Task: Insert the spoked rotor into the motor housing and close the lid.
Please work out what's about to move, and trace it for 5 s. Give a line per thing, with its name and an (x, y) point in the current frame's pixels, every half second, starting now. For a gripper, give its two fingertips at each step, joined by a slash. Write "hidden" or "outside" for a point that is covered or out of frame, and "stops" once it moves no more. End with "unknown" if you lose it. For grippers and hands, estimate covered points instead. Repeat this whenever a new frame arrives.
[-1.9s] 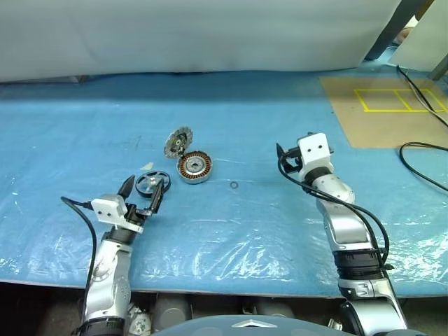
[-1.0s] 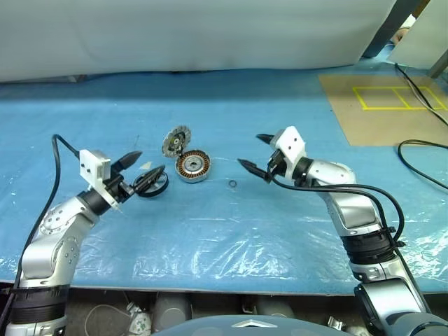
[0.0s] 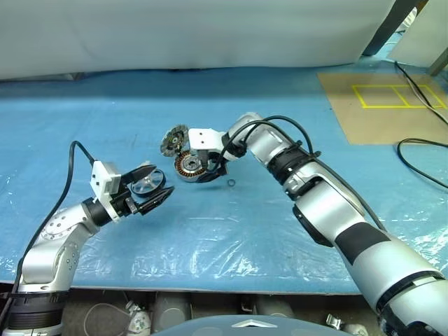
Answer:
motor housing with copper coils: (191, 166) (191, 166) (191, 166) (193, 166) (202, 182) (197, 194) (194, 199) stops
round metal lid: (175, 140) (175, 140) (176, 140) (179, 141) (194, 150) (191, 160) (187, 164) (189, 165) (194, 166) (191, 166) (190, 167)
left gripper: (156, 166)/(174, 187) (160, 172)/(179, 192) (166, 170)/(185, 189) (169, 170)/(189, 190) (172, 171)/(191, 190) (170, 173)/(189, 192) (170, 171)/(189, 191) (168, 171)/(187, 191) (151, 181)/(171, 201) (167, 190)/(185, 216) (177, 193)/(194, 223)
right gripper: (197, 181)/(190, 153) (200, 185)/(192, 158) (199, 186)/(192, 163) (199, 181)/(194, 167) (204, 195)/(201, 182) (195, 208)/(194, 194) (184, 209)/(193, 199) (190, 202)/(204, 194) (231, 183)/(237, 162) (228, 187)/(239, 169) (223, 194)/(235, 175)

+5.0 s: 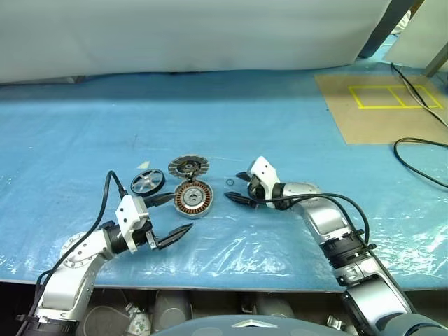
small black washer: (231, 183) (231, 183) (231, 183) (231, 185) (221, 190) (201, 196) (199, 197) (196, 197) stops
right gripper: (223, 194)/(235, 175) (225, 189)/(234, 172) (225, 190)/(234, 175) (228, 189)/(233, 181) (219, 194)/(222, 186) (200, 201)/(201, 191) (197, 202)/(199, 191) (195, 202)/(196, 192) (194, 205)/(195, 188) (194, 205)/(195, 185) (191, 196)/(192, 191)

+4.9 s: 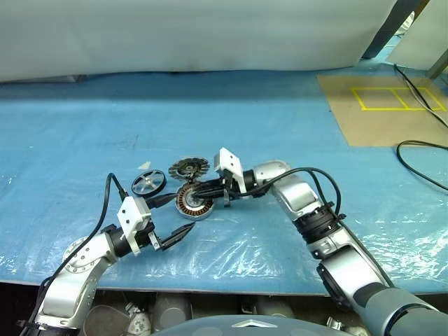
round metal lid: (189, 169) (188, 169) (188, 169) (188, 169) (191, 169) (188, 169) (190, 169) (193, 168) (195, 169) (197, 168) (198, 167)
left gripper: (178, 194)/(195, 223) (178, 195)/(195, 223) (179, 194)/(196, 222) (179, 193)/(197, 222) (180, 195)/(197, 223) (179, 192)/(196, 220) (157, 181)/(177, 203) (126, 148)/(144, 171) (152, 153)/(155, 174) (156, 163)/(156, 185) (159, 170)/(159, 188)
right gripper: (191, 195)/(193, 190) (189, 197)/(190, 193) (187, 193)/(188, 189) (183, 191)/(184, 188) (186, 195)/(187, 192) (183, 190)/(185, 186) (190, 197)/(191, 193) (216, 183)/(216, 180) (227, 189)/(228, 186) (231, 194)/(232, 191) (232, 196)/(233, 194)

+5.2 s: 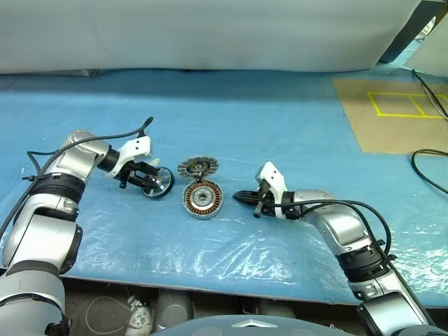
round metal lid: (198, 167) (198, 167) (199, 167) (197, 167) (188, 168) (184, 167) (195, 166) stops
spoked rotor: (158, 182) (160, 186) (173, 190) (190, 192) (192, 193) (192, 195) (199, 196) stops
left gripper: (159, 173)/(160, 187) (160, 178)/(161, 190) (173, 182)/(172, 195) (188, 184)/(188, 198) (191, 185)/(190, 198) (192, 182)/(191, 197) (198, 172)/(198, 191) (182, 187)/(187, 207) (173, 191)/(183, 208) (174, 191)/(185, 208) (177, 188)/(188, 205)
right gripper: (232, 197)/(233, 194) (232, 197)/(232, 195) (239, 193)/(239, 191) (244, 195)/(244, 192) (245, 198)/(246, 196) (245, 201)/(246, 198) (243, 200)/(243, 197) (221, 186)/(222, 183) (194, 186)/(195, 182) (190, 192)/(190, 188) (193, 199)/(194, 195)

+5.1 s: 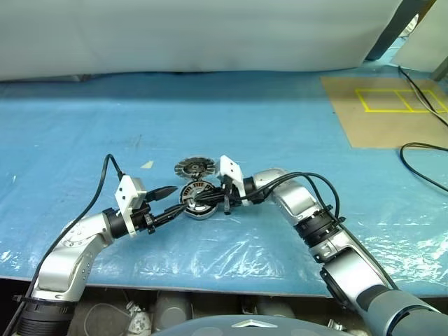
left gripper: (178, 188)/(188, 204) (178, 188)/(188, 204) (176, 190)/(186, 207) (175, 190)/(186, 205) (175, 189)/(186, 204) (177, 189)/(187, 205) (178, 188)/(188, 204) (178, 188)/(189, 205) (180, 189)/(191, 205) (177, 186)/(188, 202) (169, 178)/(180, 191)
right gripper: (194, 200)/(195, 197) (195, 197)/(196, 194) (193, 205)/(194, 202) (189, 201)/(190, 197) (188, 190)/(188, 186) (190, 185)/(190, 181) (187, 184)/(188, 181) (183, 175)/(184, 172) (187, 185)/(188, 182) (191, 186)/(192, 183) (201, 175)/(202, 171)

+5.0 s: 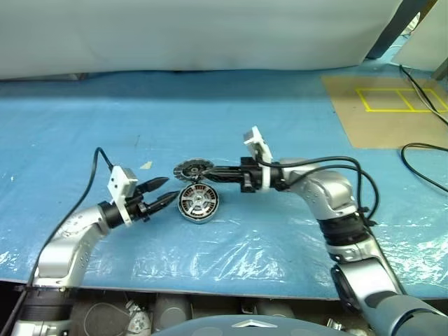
motor housing with copper coils: (198, 203) (204, 201) (208, 201) (207, 201) (207, 202) (206, 201) (206, 200) (205, 198) (203, 198) (202, 198) (199, 198)
round metal lid: (194, 170) (201, 169) (206, 169) (208, 182) (209, 196) (208, 197) (208, 194) (207, 192) (206, 193) (204, 194) (201, 195)
spoked rotor: (198, 201) (204, 199) (208, 199) hidden hidden hidden hidden hidden hidden hidden hidden
left gripper: (169, 178)/(180, 191) (176, 135)/(186, 143) (214, 153)/(215, 156) (218, 177)/(219, 180) (221, 202)/(220, 206) (214, 201)/(213, 205) (204, 190)/(203, 193) (192, 182)/(192, 185) (178, 186)/(178, 188) stops
right gripper: (201, 175)/(202, 171) (226, 190)/(226, 187) (245, 193)/(246, 190) (251, 206)/(252, 203) (245, 202)/(246, 199) (237, 193)/(239, 189) (230, 189)/(232, 183) (220, 188)/(223, 178) (204, 203)/(210, 177) (197, 207)/(202, 178) (195, 203)/(199, 179)

